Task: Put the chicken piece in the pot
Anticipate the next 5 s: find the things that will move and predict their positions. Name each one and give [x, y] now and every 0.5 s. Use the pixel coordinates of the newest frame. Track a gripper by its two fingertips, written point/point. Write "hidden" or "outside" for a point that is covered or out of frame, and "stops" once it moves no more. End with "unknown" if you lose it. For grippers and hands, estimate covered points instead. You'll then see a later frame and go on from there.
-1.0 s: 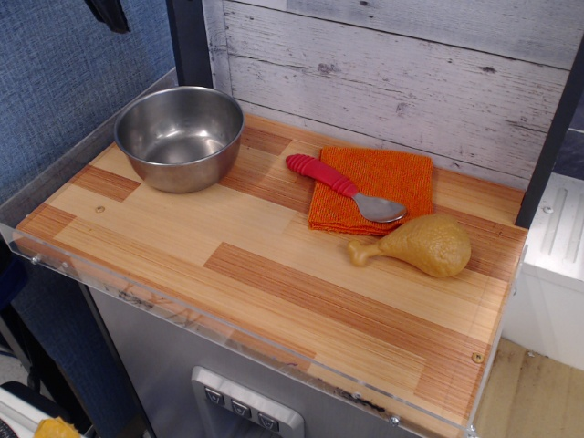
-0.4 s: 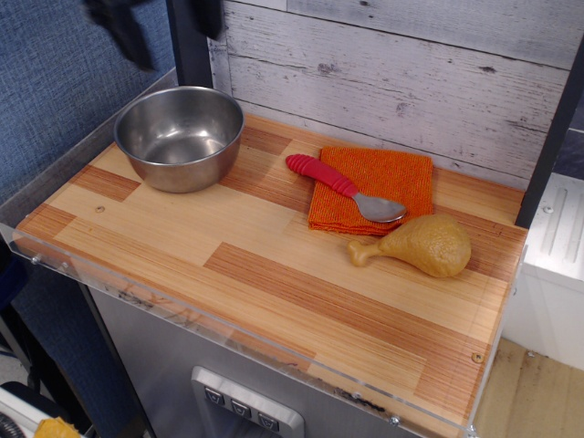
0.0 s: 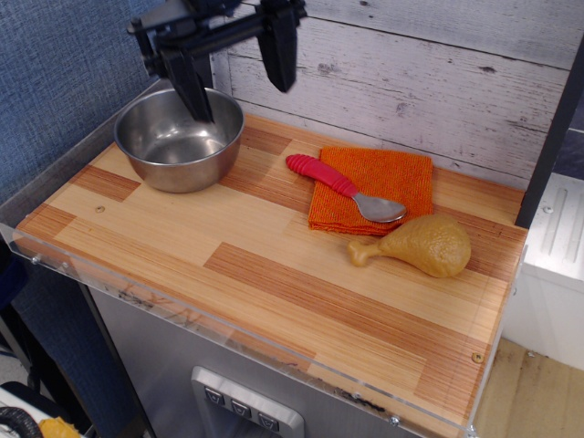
toy chicken drumstick: [418, 246] [418, 246] [418, 246] [418, 246] [420, 244] [424, 239] [428, 235] [430, 193] [433, 151] [362, 109] [290, 92]
black robot gripper: [207, 122]/[286, 91] [235, 161]/[316, 145] [275, 181]/[344, 192] [330, 203]/[386, 235] [354, 222]/[399, 257] [365, 234]/[398, 267] [377, 246]/[397, 276] [375, 211]/[396, 236] [374, 175]/[396, 196] [308, 138]/[330, 157] [241, 121]/[264, 138]

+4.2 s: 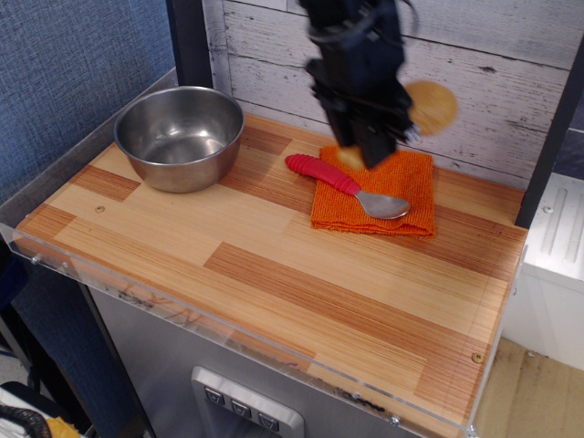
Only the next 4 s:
toy chicken drumstick: [405, 120] [333, 102] [261, 85] [189, 68] [168, 101] [164, 123] [174, 138] [183, 150] [180, 149]
steel pot: [179, 139] [179, 139] [179, 139] [179, 139] [173, 141] [166, 145] stops
black robot gripper: [349, 149]/[370, 169] [282, 131]/[304, 150] [215, 114]/[237, 131] [148, 97]/[170, 111] [129, 129]/[150, 144] [125, 151]/[146, 166] [120, 148]/[155, 163] [120, 139]/[166, 154] [133, 115]/[180, 130]

